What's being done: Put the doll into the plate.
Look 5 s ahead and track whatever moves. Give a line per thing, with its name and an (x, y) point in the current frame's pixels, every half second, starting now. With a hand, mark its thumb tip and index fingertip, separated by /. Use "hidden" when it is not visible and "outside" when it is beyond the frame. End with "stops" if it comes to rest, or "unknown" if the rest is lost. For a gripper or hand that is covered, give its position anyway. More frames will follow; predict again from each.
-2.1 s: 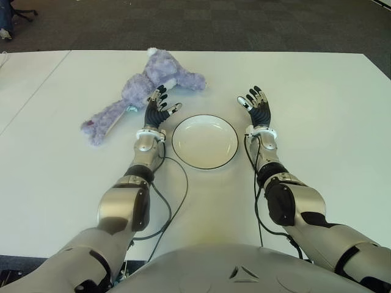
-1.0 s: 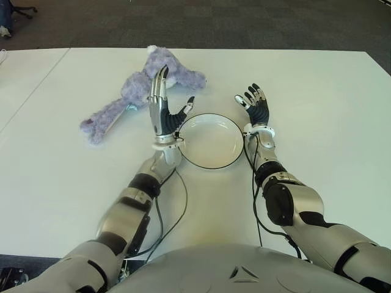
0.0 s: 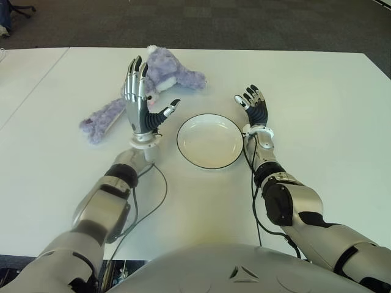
purple plush bunny doll: (145, 90) (145, 90) (145, 90) (145, 90) (145, 90) (145, 90) (144, 90) (142, 89) (137, 88) stops
left robot hand: (179, 100)/(146, 63) (174, 86)/(148, 48) (173, 72)/(157, 34) (182, 71)/(170, 31) (188, 77)/(180, 43) (187, 85)/(184, 60) (184, 89)/(182, 66) (179, 94)/(176, 68) (161, 90)/(163, 67) (152, 84)/(159, 64) (149, 83)/(158, 64)

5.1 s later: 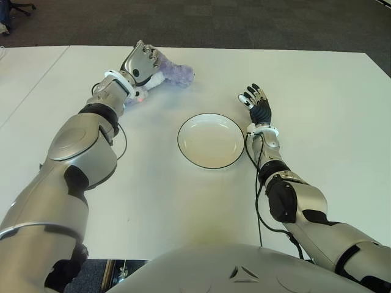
purple plush bunny doll: (136, 87) (136, 87) (136, 87) (136, 87) (136, 87) (136, 87) (136, 87) (136, 87) (136, 87) (141, 87) (150, 86)
left robot hand: (149, 83)/(158, 65) (150, 80)/(160, 62) (152, 77)/(162, 59) (159, 76)/(174, 56) (166, 74)/(187, 52) (170, 73)/(193, 47) (160, 71)/(172, 40) (149, 68)/(151, 33) (131, 71)/(121, 38) (126, 83)/(111, 59) (141, 95)/(129, 75)

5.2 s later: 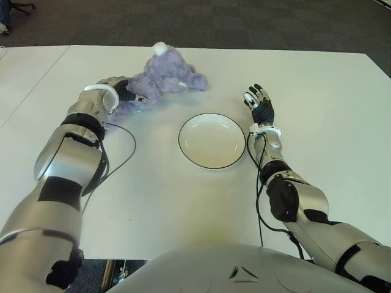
purple plush bunny doll: (153, 86) (181, 93) (202, 98) (206, 102) (210, 102) (214, 101) (217, 100) (217, 99) (215, 94) stops
white plate with dark rim: (212, 141) (213, 141) (216, 143) (219, 148) (221, 148) (223, 149) (222, 148) (221, 148) (217, 145) stops
left robot hand: (147, 100)/(136, 82) (170, 88)/(164, 87) (178, 87)/(185, 92) (180, 92)/(188, 93) (189, 94)/(193, 93) (200, 97)/(198, 92) (212, 102)/(202, 89) (216, 100)/(202, 87) (214, 92)/(197, 81) (212, 88)/(194, 79) (210, 80)/(193, 71)
right robot hand: (245, 93)/(256, 84) (247, 94)/(258, 85) (248, 94)/(259, 85) (248, 95)/(259, 85) (250, 94)/(260, 85) (251, 94)/(262, 86) (252, 93)/(264, 87) (253, 90)/(264, 88) (246, 86)/(254, 85) (239, 85)/(247, 84) (238, 85)/(247, 83)

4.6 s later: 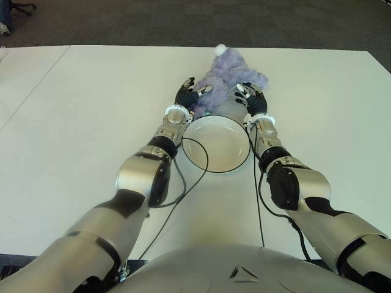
purple plush bunny doll: (213, 92) (213, 92) (213, 92) (210, 91) (206, 90) (208, 90) (211, 92) (211, 93) (208, 94) (205, 95) (202, 96)
left robot hand: (211, 87)/(194, 78) (210, 78)/(192, 70) (203, 78)/(187, 71) (210, 76)/(196, 66) (215, 76)/(203, 65) (217, 78)/(208, 67) (219, 76)/(211, 67) (219, 75)/(211, 67) (219, 79)/(210, 69) (219, 85)/(209, 70) (209, 103)/(199, 78)
right robot hand: (238, 85)/(246, 84) (238, 85)/(247, 83) (243, 87)/(254, 80) (249, 70)/(253, 72) (253, 48)/(252, 63) (248, 49)/(252, 59) (246, 54)/(256, 51) (242, 61)/(248, 61) (233, 69)/(242, 65) (224, 76)/(237, 68) (223, 105)/(241, 80)

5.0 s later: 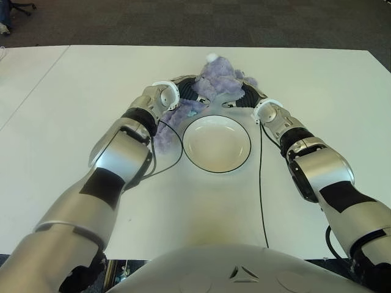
purple plush bunny doll: (202, 96) (200, 96) (189, 93) (179, 91) (177, 90) (176, 89) (177, 89) (181, 88) (182, 88) (184, 88) (186, 88)
left robot hand: (209, 103)/(199, 78) (210, 103)/(198, 79) (197, 102)/(191, 80) (184, 98)/(185, 80) (180, 98)/(183, 78) (178, 98)/(181, 76) (178, 98)/(182, 76) (182, 99)/(186, 76) (183, 99)/(187, 75) stops
right robot hand: (223, 105)/(241, 80) (228, 104)/(241, 78) (238, 94)/(242, 82) (243, 91)/(243, 83) (245, 89)/(245, 82) (245, 88)/(248, 79) (236, 96)/(246, 77) (221, 105)/(234, 85) (219, 107)/(234, 88) (220, 110)/(233, 90) (222, 112)/(234, 89)

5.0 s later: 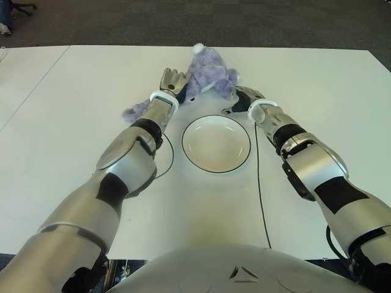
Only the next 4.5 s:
purple plush bunny doll: (186, 88) (190, 89) (194, 90) (196, 90) (199, 90) (200, 92) (201, 94) (201, 95) (199, 97) (196, 96)
left robot hand: (186, 99)/(190, 75) (188, 99)/(194, 77) (191, 99)/(198, 78) (192, 100)/(200, 78) (194, 100)/(202, 78) (195, 101)/(203, 78) (195, 103)/(203, 78) (193, 105)/(204, 80) (191, 108)/(204, 82) (184, 105)/(196, 79)
right robot hand: (222, 112)/(234, 89) (230, 91)/(240, 67) (238, 71)/(246, 46) (242, 64)/(248, 39) (235, 73)/(238, 52) (234, 86)/(235, 66) (235, 96)/(236, 75) (238, 99)/(237, 78) (240, 100)/(238, 80) (241, 100)/(239, 82)

